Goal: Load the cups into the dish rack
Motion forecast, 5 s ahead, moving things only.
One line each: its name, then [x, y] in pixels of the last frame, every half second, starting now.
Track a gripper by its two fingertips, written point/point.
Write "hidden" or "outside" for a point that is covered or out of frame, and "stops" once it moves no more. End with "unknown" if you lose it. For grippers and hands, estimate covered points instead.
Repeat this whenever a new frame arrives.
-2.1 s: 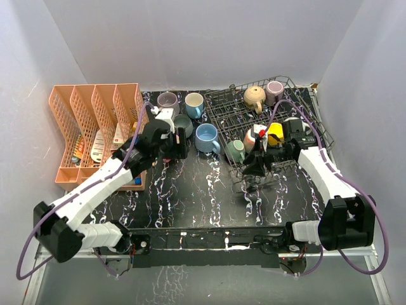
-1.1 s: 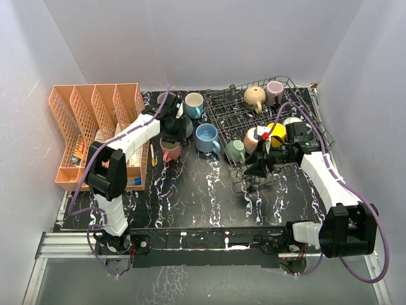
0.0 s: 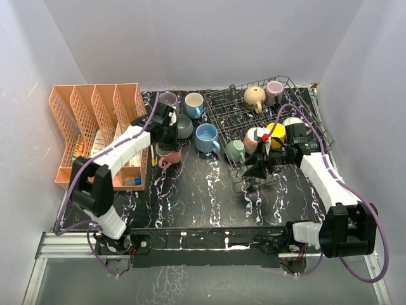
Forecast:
salmon pink mug: [169, 156] [178, 159] [187, 155] [193, 143] [205, 131] [214, 122] [221, 121] [224, 120] [228, 119] [234, 112] [236, 101]
robot's left gripper: [176, 150]/[178, 150] [179, 154]/[181, 154] [184, 151]/[184, 151] [185, 142]/[185, 142] [200, 128]/[200, 128] [207, 121]/[207, 121] [217, 120]/[217, 120] [216, 120]/[215, 120] [201, 131]/[199, 130] [185, 146]/[192, 148] [176, 164]/[188, 165]
robot's right gripper: [243, 173]/[244, 164] [242, 175]/[242, 165] [241, 176]/[241, 166] [239, 153]/[239, 147] [230, 146]/[229, 140] [220, 141]/[219, 136] [216, 139]/[216, 138] [217, 140]/[217, 140] [224, 138]/[224, 137] [232, 126]/[232, 124] [236, 117]/[238, 116]

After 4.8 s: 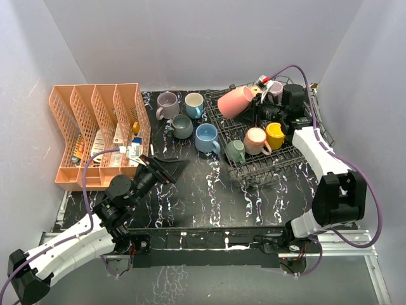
robot's left gripper: [178, 158]/[189, 160] [173, 169]/[186, 169] [172, 171]/[185, 170] [172, 171]/[184, 170] [172, 171]/[184, 170] stops
robot's right gripper: [234, 118]/[236, 117] [238, 114]/[240, 113] [239, 108]/[241, 107] [237, 108]/[239, 107] [234, 111]/[236, 111] [235, 113]/[237, 112] [236, 113]/[239, 112] [235, 110]/[241, 108] [238, 99]/[245, 96] [237, 97]/[239, 95] [233, 106]/[234, 105]

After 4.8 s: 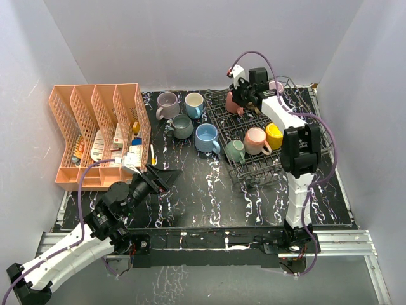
robot's left gripper: [169, 172]/[181, 170] [170, 173]/[181, 170] [170, 173]/[182, 170] [170, 173]/[182, 170] [172, 173]/[184, 170] [175, 176]/[185, 171] [177, 177]/[188, 171] stops
robot's right gripper: [232, 101]/[233, 100] [238, 107]/[239, 106] [248, 104]/[250, 104] [245, 104]/[247, 102] [244, 106]/[247, 103] [244, 138]/[247, 134] [267, 141]/[267, 141] [267, 150]/[267, 149] [269, 148]/[269, 148] [270, 146]/[271, 146] [272, 144]/[272, 143]

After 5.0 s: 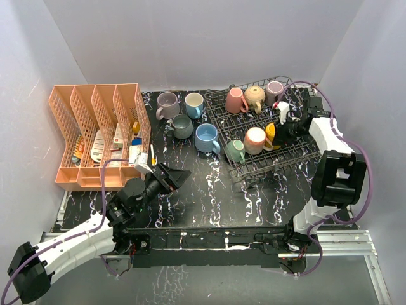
large light blue mug: [207, 139] [207, 139] [207, 139] [207, 139] [207, 139] [207, 139] [207, 139] [207, 139] [207, 139] [202, 148] [196, 157]
robot's left gripper: [178, 176]/[190, 171] [183, 172]/[198, 169] [183, 173]/[198, 170] [183, 173]/[198, 170] [185, 170]/[201, 168] [189, 150]/[208, 151] [199, 140]/[212, 143] [209, 129]/[214, 129] [209, 132]/[215, 132] [211, 136]/[216, 136] [212, 140]/[214, 141]
robot's right gripper: [271, 144]/[272, 143] [242, 145]/[243, 144] [237, 158]/[237, 157] [243, 157]/[243, 157] [243, 153]/[244, 152] [234, 145]/[234, 143] [252, 143]/[252, 141] stops

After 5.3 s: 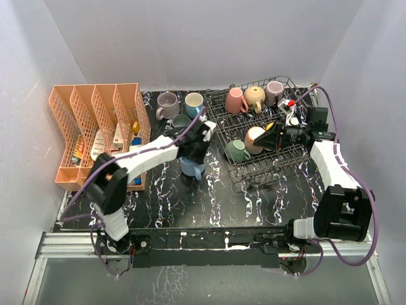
large light blue mug: [192, 163] [186, 176] [183, 183] [182, 185] [182, 186] [182, 186] [182, 186] [182, 185] [181, 182] stops
robot's left gripper: [200, 160]/[201, 161] [189, 176]/[190, 177] [188, 182]/[189, 183] [185, 182]/[190, 186] [181, 165]/[201, 172] [184, 167]/[202, 165] [185, 173]/[199, 172] [188, 173]/[194, 173] stops

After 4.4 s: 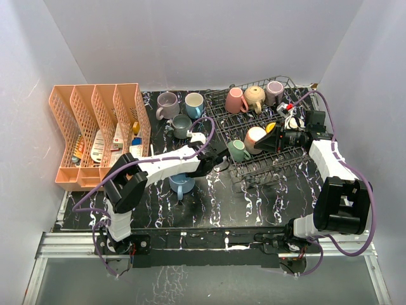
large light blue mug: [181, 181] [182, 180] [182, 179] [188, 171] [194, 148] [204, 124] [216, 102] [216, 98] [223, 101] [224, 101] [224, 108]
robot's left gripper: [187, 172]/[192, 171] [190, 172]/[192, 172] [191, 168]/[193, 168] [191, 163]/[192, 162] [194, 140]/[195, 139] [204, 114]/[204, 113] [211, 96]/[211, 96] [211, 92]/[211, 91] [217, 95]/[217, 95] [219, 96]/[218, 95] [204, 117]/[201, 113]
robot's right gripper: [254, 145]/[254, 143] [254, 145]/[254, 143] [253, 145]/[254, 143] [253, 146]/[253, 144] [247, 142]/[247, 138] [236, 137]/[235, 133] [230, 136]/[230, 133] [223, 127]/[222, 124] [221, 124]/[219, 121] [219, 123]/[219, 122] [221, 129]/[221, 129]

